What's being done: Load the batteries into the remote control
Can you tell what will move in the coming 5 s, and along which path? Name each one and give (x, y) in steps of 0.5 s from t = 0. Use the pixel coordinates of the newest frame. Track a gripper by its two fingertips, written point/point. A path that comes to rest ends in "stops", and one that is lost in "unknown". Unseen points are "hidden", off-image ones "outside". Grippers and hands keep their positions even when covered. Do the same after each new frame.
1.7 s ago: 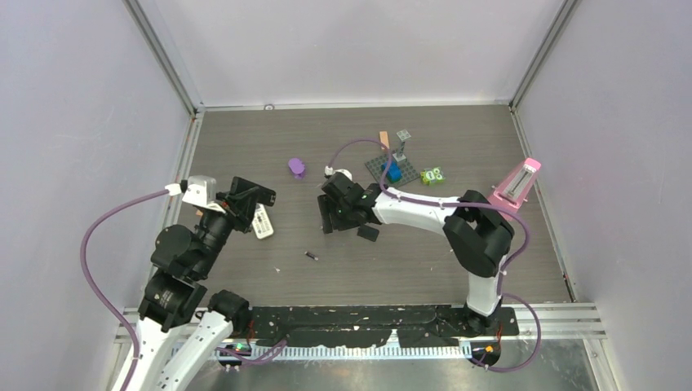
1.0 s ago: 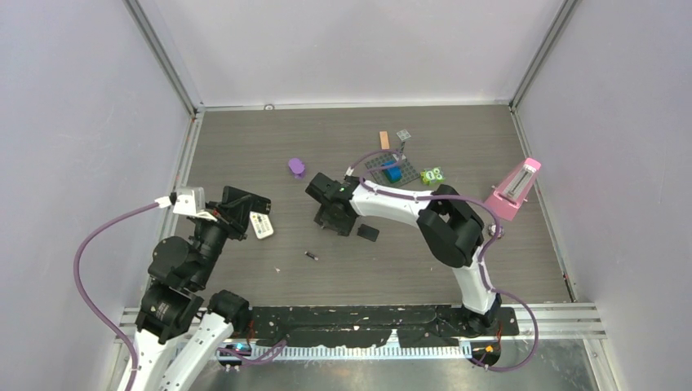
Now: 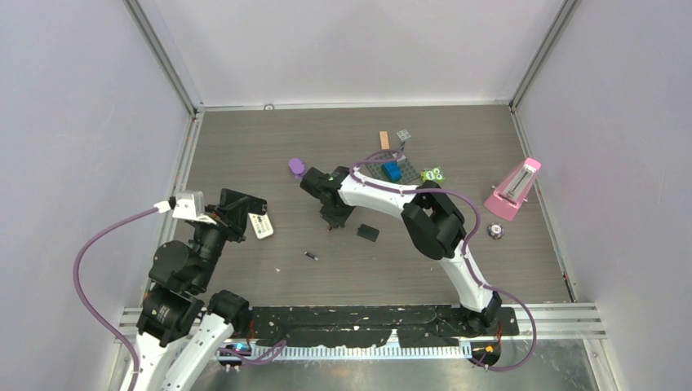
black remote control: (244, 201) (262, 200) (294, 199) (332, 199) (327, 189) (328, 188) (326, 190) (323, 193) stops
small dark battery: (330, 228) hidden hidden hidden hidden hidden hidden hidden hidden hidden (337, 215)
robot's left gripper: (244, 196)/(248, 196) (258, 196)/(261, 196) (299, 193)/(301, 194) (334, 192)/(335, 192) (330, 183)/(330, 183) (330, 181)/(330, 181) (329, 183)/(328, 183) (326, 187)/(326, 187) stops
robot's right gripper: (335, 224)/(336, 225) (347, 208)/(349, 209) (355, 176)/(357, 176) (336, 192)/(337, 191) (337, 201)/(339, 199) (337, 201)/(338, 199) (332, 205)/(334, 203) (332, 211)/(335, 208) (327, 213)/(338, 202) (327, 202)/(348, 188) (327, 194)/(354, 188)

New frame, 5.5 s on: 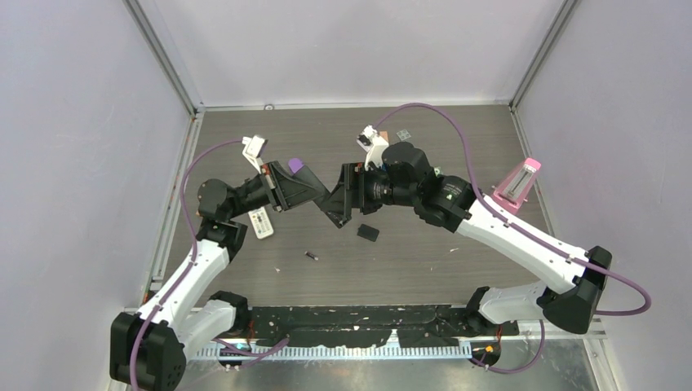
black remote control: (322, 195) (321, 195) (321, 195) (320, 194) (313, 187) (308, 181) stops
small dark battery: (335, 215) hidden hidden hidden (330, 200) (327, 194) stops
robot's left gripper: (323, 189)/(323, 190) (323, 189)/(323, 189) (322, 188)/(322, 188) (322, 188)/(321, 189) (311, 179)/(311, 180) (306, 173)/(305, 173) stops
robot's right gripper: (323, 207)/(342, 202) (323, 212)/(335, 209) (321, 214)/(332, 211) (320, 207)/(340, 203) (343, 192)/(359, 183) (341, 195)/(355, 187) (337, 196)/(352, 189) (335, 197)/(353, 189) (339, 197)/(358, 188) (341, 198)/(360, 187) (321, 187)/(340, 184)

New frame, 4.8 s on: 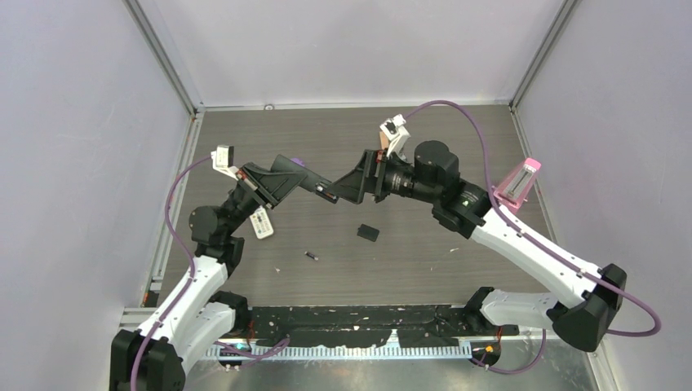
black remote control: (306, 179) (306, 179) (306, 178) (306, 179) (306, 179) (305, 178) (304, 177) (303, 178) (302, 182) (287, 192) (259, 205)
small dark battery: (325, 192) (325, 192) (325, 192) (325, 193) (325, 193) hidden hidden hidden hidden (303, 205) (273, 220)
robot's left gripper: (304, 170)/(304, 171) (304, 170)/(304, 171) (304, 169)/(303, 170) (305, 170)/(304, 171) (304, 170)/(303, 170) (303, 168)/(302, 169) (302, 168)/(301, 168) (300, 169)/(299, 169) (299, 173)/(299, 173) (287, 182)/(289, 181) (259, 202)/(262, 200)
robot's right gripper: (329, 188)/(347, 183) (317, 186)/(334, 183) (318, 184)/(328, 182) (319, 185)/(325, 184) (320, 186)/(324, 185) (317, 187)/(329, 185) (318, 187)/(328, 187) (316, 189)/(329, 189) (326, 188)/(341, 185) (335, 217)/(355, 211) (313, 267)/(325, 253)

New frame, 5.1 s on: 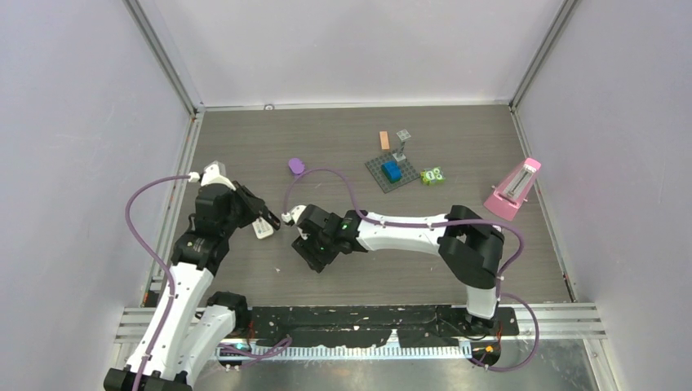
black remote control: (257, 205) (254, 207) (255, 207) (298, 205) (315, 203) (315, 202) (316, 202) (317, 203) (317, 203) (318, 203) (311, 195)
small dark battery: (271, 220) (268, 222) (269, 223) (310, 221) (328, 217) (328, 217) (329, 217) (330, 218) hidden (330, 217) (325, 207)
robot's left gripper: (258, 202)/(261, 201) (254, 205)/(257, 203) (256, 205)/(259, 203) (297, 199)/(299, 198) (317, 190)/(317, 189) (318, 191)/(318, 190) (319, 194)/(319, 192) (318, 196)/(318, 195) (318, 197)/(318, 196) (318, 195)/(318, 194) (310, 188)/(309, 186)
robot's right gripper: (313, 266)/(324, 253) (315, 259)/(320, 252) (315, 257)/(317, 254) (331, 229)/(333, 227) (342, 213)/(345, 211) (341, 215)/(345, 213) (339, 221)/(342, 218) (342, 223)/(346, 219) (338, 225)/(345, 218) (332, 217)/(349, 204) (341, 204)/(369, 195)

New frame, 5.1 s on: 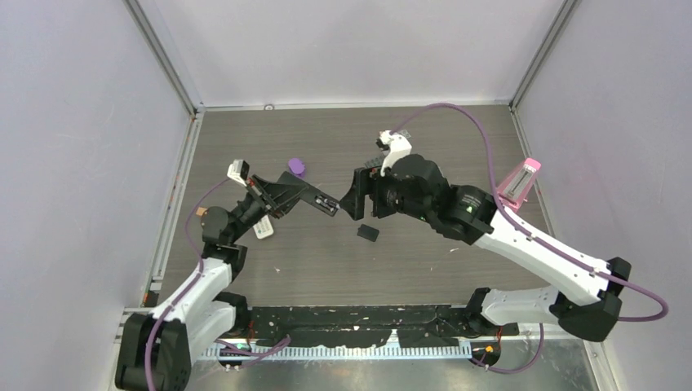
black remote control: (309, 193) (300, 185) (301, 184) (302, 185) (291, 195) (262, 198) (258, 198) (258, 198) (261, 199) (266, 200) (269, 200)
small dark battery: (324, 205) (316, 193) (316, 192) (318, 192) (307, 206) (275, 210) (272, 211) (272, 212) (275, 212) (279, 214) (283, 213)
small dark battery: (327, 202) (317, 189) (314, 202) (304, 258) (296, 277) (294, 289) hidden hidden hidden (354, 258) (350, 262)
robot's left gripper: (307, 186)/(305, 184) (297, 176)/(295, 175) (297, 175)/(295, 173) (297, 176)/(296, 174) (289, 191)/(291, 189) (259, 192)/(262, 190) (256, 193)/(259, 191) (257, 193)/(259, 191) (258, 193)/(261, 191) (264, 194)/(266, 193) (268, 194)/(270, 192)
robot's right gripper: (341, 203)/(369, 195) (327, 188)/(349, 186) (331, 188)/(346, 189) (331, 188)/(348, 188) (332, 220)/(353, 213) (305, 284)/(313, 261) (291, 296)/(293, 281) (293, 286)/(293, 285) (330, 233)/(331, 233) (356, 253)/(358, 254) (351, 254)/(361, 262)

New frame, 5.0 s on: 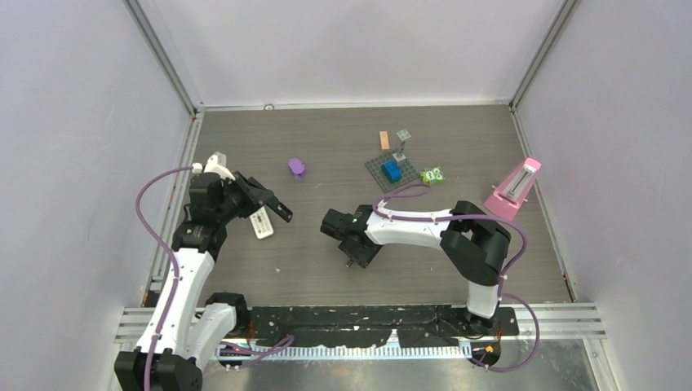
black remote control: (269, 200) (271, 200) (268, 201) (265, 200) (268, 200) (268, 199) (278, 204) (290, 210) (314, 224) (321, 225) (321, 225)
small dark battery: (283, 213) (285, 213) (282, 214) (279, 213) (282, 213) (282, 212) (292, 218) (302, 224) (324, 240) (333, 239) (333, 240)
small dark battery: (350, 262) (349, 259) hidden hidden hidden hidden hidden (337, 234) (339, 212) hidden hidden
robot's left gripper: (268, 194)/(270, 192) (273, 196)/(275, 195) (275, 199)/(277, 198) (263, 195)/(265, 193) (266, 194)/(268, 192) (266, 193)/(268, 191) (265, 192)/(267, 190) (280, 200)/(281, 198) (315, 218)/(315, 217) (321, 217)/(321, 215) (321, 217)/(322, 216)
robot's right gripper: (351, 253)/(362, 262) (353, 222)/(372, 229) (346, 260)/(356, 239) (351, 262)/(352, 246) (350, 256)/(350, 253) (346, 262)/(346, 248) (342, 261)/(342, 258) (342, 255)/(342, 254) (342, 217)/(343, 216) (345, 243)/(346, 242) (347, 241)/(349, 239)

